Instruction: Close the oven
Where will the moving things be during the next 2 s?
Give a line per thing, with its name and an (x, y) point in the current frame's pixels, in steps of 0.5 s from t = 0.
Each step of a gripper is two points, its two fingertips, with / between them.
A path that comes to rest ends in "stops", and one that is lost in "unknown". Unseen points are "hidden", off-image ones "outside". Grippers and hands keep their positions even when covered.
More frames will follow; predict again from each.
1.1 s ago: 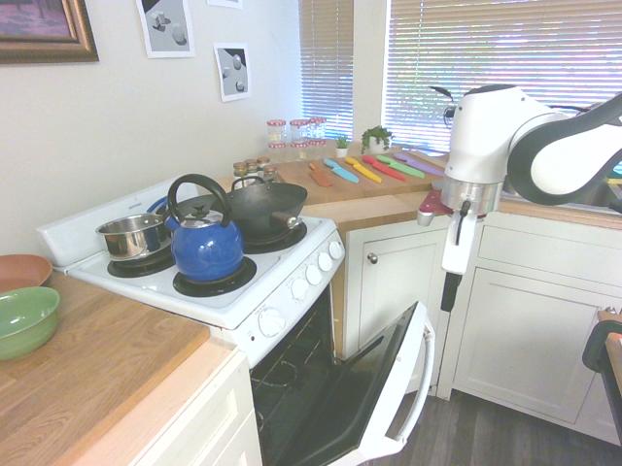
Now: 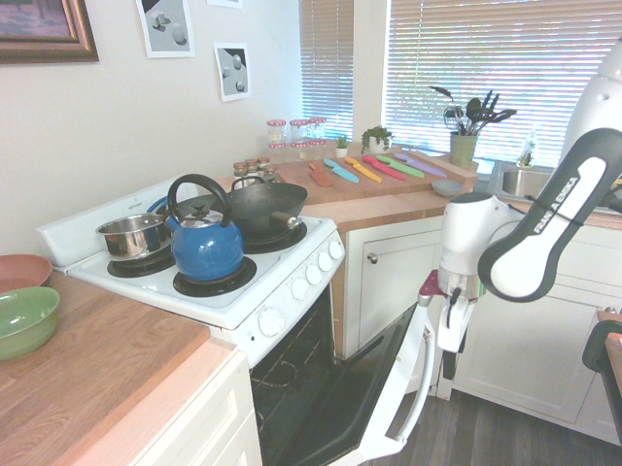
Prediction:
white oven door: (357, 396) (350, 398) (344, 401) (326, 398) (308, 393)
robot gripper: (448, 379)/(460, 352) (422, 387)/(435, 360) (395, 395)/(409, 367) (363, 382)/(378, 356) (329, 369)/(344, 343)

